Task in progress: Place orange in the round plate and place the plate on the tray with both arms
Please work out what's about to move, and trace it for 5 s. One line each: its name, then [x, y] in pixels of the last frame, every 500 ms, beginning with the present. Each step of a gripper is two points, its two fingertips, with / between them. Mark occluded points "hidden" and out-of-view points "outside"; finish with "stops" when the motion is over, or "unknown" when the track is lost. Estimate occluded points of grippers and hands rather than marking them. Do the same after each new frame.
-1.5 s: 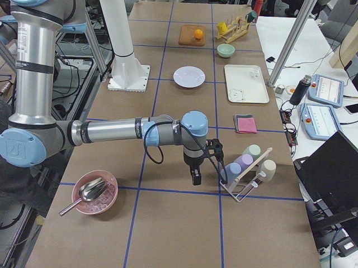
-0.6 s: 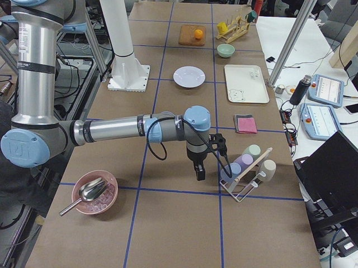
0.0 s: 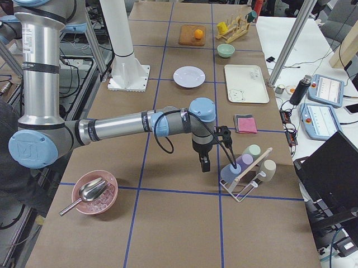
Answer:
orange: [199, 34] [199, 34] [199, 34] [199, 34] [199, 34] [199, 37] [199, 51] [195, 63] [191, 72] [188, 76] [188, 76]
robot's left gripper: outside [202, 15]/[200, 20] [203, 28]/[201, 33] [201, 33]/[199, 38] [200, 34]/[198, 40] [202, 35]/[200, 40] [201, 50]/[201, 55] [196, 67]/[196, 73] [190, 75]/[190, 81] [191, 72]/[191, 80] [203, 51]/[202, 58]
robot's right gripper: [201, 151]/[205, 168] [203, 145]/[206, 161] [203, 144]/[206, 161] [203, 145]/[206, 162] [203, 145]/[206, 162] [204, 144]/[207, 160] [207, 140]/[211, 156] [208, 136]/[214, 151] [208, 135]/[214, 150] [208, 134]/[214, 150] [210, 123]/[214, 139]

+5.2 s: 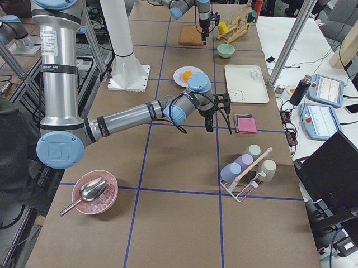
orange: [188, 76] hidden [188, 76] [188, 76] [188, 76] [188, 76] [189, 76] [193, 75] [197, 74] [203, 73] [215, 71]
white round plate: [189, 77] [189, 77] [189, 77] [189, 77] [189, 77] [189, 77] [190, 77] [191, 76] [192, 74] [197, 73] [209, 71]
robot's left gripper: [207, 38]/[205, 46] [214, 12]/[210, 19] outside outside outside stops
robot's right gripper: [211, 114]/[211, 130] [210, 95]/[206, 111] [205, 83]/[199, 97] [190, 75]/[185, 88] [183, 76]/[178, 87] [185, 77]/[179, 86] [185, 81]/[180, 90] [186, 80]/[181, 87] [186, 81]/[184, 85] [189, 78]/[189, 79] [197, 76]/[197, 77]

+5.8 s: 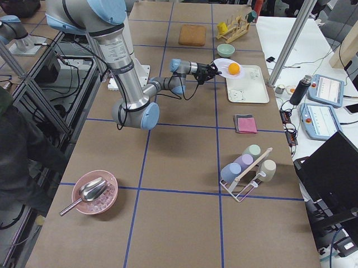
orange: [234, 69] [244, 76] [251, 81] [249, 80] [248, 80] [247, 80] hidden hidden [247, 80] stops
white round plate: [228, 69] [239, 76] [246, 81] [244, 81] stops
robot's right gripper: [227, 76]/[227, 77] [237, 81]/[236, 82] [238, 83]/[237, 84] [234, 75]/[228, 83] [233, 72]/[226, 84] [237, 80]/[233, 91] [239, 107]/[242, 120] [228, 144]/[235, 160] [207, 159]/[213, 178] [194, 169]/[200, 188] [189, 173]/[195, 193]

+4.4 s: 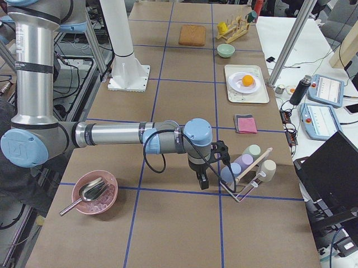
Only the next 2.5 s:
robot's right gripper: [197, 166]/[203, 185] [190, 172]/[196, 192] [188, 174]/[193, 194] stops

